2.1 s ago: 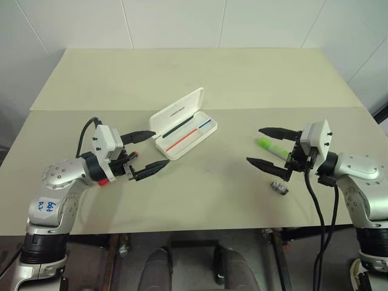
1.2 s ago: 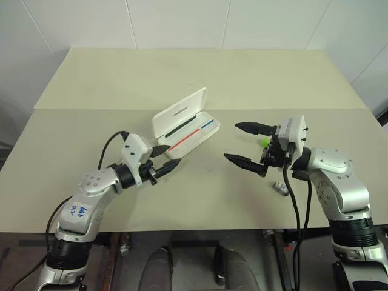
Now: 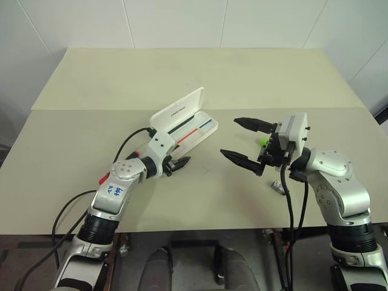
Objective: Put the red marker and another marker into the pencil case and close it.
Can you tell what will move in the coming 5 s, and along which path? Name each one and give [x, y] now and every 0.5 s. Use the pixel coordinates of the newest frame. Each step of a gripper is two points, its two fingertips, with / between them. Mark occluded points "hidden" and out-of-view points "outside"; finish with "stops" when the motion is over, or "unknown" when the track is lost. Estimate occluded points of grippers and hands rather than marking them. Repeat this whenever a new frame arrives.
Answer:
white pencil case: [184, 125] [184, 123] [190, 133] [200, 152] [212, 162] [212, 161] [210, 161] [208, 162] stops
red and black marker: [119, 168] hidden hidden [123, 166] [126, 166] [125, 166] [123, 167] [121, 167] [119, 168] [118, 169] [124, 171]
left gripper: [179, 146]/[191, 157] [182, 149]/[188, 156] [182, 162]/[185, 165] [184, 178]/[186, 182] [192, 182]/[193, 188] [197, 177]/[197, 192] [192, 174]/[193, 195] [137, 166]/[149, 186] [95, 161]/[116, 181] [106, 168]/[123, 184] [119, 170]/[130, 180]
right gripper: [233, 120]/[220, 150] [233, 116]/[219, 146] [242, 125]/[229, 155] [255, 142]/[244, 171] [260, 147]/[249, 178] [255, 144]/[244, 175] [250, 144]/[239, 174] [241, 141]/[232, 174] [233, 138]/[227, 173] [234, 136]/[227, 171] [235, 133]/[227, 167]

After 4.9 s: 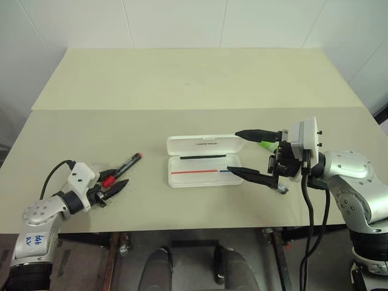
red and black marker: [122, 170] [130, 173] [139, 176] [165, 174] [191, 168] [196, 163] [198, 159] [198, 158] [198, 160] stops
left gripper: [117, 170]/[129, 179] [126, 173]/[134, 181] [135, 175]/[140, 183] [162, 172]/[165, 179] [187, 165]/[189, 173] [192, 160]/[195, 167] [195, 157]/[197, 163] [196, 154]/[198, 163] [197, 156]/[200, 175] [195, 154]/[200, 184] [198, 144]/[206, 175]
right gripper: [235, 133]/[227, 167] [235, 134]/[227, 167] [236, 134]/[227, 167] [242, 143]/[233, 176] [251, 158]/[242, 191] [250, 156]/[241, 188] [250, 154]/[240, 186] [250, 153]/[240, 185] [253, 152]/[243, 182] [265, 148]/[255, 172] [271, 146]/[262, 164]

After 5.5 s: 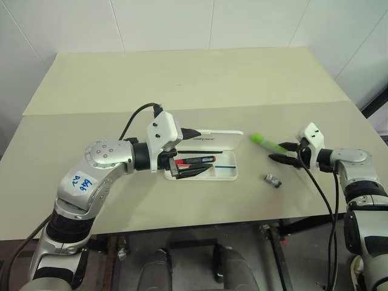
white pencil case: [202, 155] [204, 155] [203, 155] [199, 155] [197, 158] stops
red and black marker: [193, 161] [195, 161] [193, 161] [190, 161] [188, 163] [187, 163] stops
green highlighter: [270, 146] [284, 154] [284, 166] [241, 174] [203, 171] [186, 171] [181, 171] [182, 171] [183, 171] stops
small grey eraser: [273, 181] [274, 181] [274, 181] hidden [267, 180] stops
left gripper: [201, 134]/[213, 165] [189, 139]/[198, 169] [175, 143]/[183, 173] [155, 148]/[163, 177] [151, 153]/[158, 182] [149, 155]/[156, 185] [149, 155]/[156, 185] [149, 154]/[157, 183] [150, 152]/[157, 182] [154, 153]/[161, 184] [161, 155]/[167, 186]
right gripper: [278, 144]/[269, 156] [293, 153]/[285, 162] [293, 165]/[287, 175] [250, 171]/[248, 184] [212, 166]/[211, 179] [194, 163]/[193, 177] [189, 162]/[188, 177] [190, 162]/[189, 177] [190, 162]/[190, 177] [207, 162]/[205, 179] [236, 162]/[231, 183]

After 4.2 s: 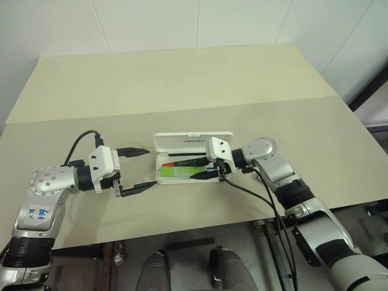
small grey eraser: [264, 179] [264, 180] [265, 180] [267, 181] [268, 181] [263, 176] [256, 168] [245, 163] [224, 170] [222, 173] [224, 173]
left gripper: [150, 152]/[158, 182] [157, 154]/[164, 185] [163, 156]/[170, 187] [171, 155]/[177, 187] [176, 152]/[181, 184] [176, 150]/[181, 183] [176, 149]/[181, 182] [176, 149]/[181, 181] [175, 149]/[180, 181] stops
right gripper: [190, 162]/[190, 177] [219, 162]/[215, 181] [247, 162]/[241, 185] [271, 163]/[260, 185] [268, 167]/[257, 185] [261, 167]/[251, 182] [251, 162]/[245, 173] [240, 160]/[236, 167] [219, 165]/[217, 174] [216, 165]/[216, 180] [224, 165]/[224, 189]

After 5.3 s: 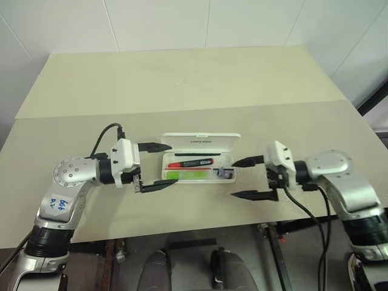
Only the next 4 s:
white pencil case: [200, 158] [198, 158] [198, 158] [199, 161] [199, 164] stops
left gripper: [172, 148]/[178, 180] [166, 155]/[168, 169] [152, 132]/[153, 135] [158, 137]/[159, 139] [170, 152]/[171, 154] [184, 163]/[184, 165] [193, 164]/[193, 167] [180, 157]/[184, 171] [163, 147]/[171, 175]
right gripper: [231, 165]/[230, 194] [264, 142]/[255, 171] [261, 139]/[252, 168] [258, 139]/[248, 168] [256, 139]/[246, 168] [254, 139]/[244, 167] [253, 138]/[242, 167] [253, 137]/[242, 165] [253, 135]/[242, 162]

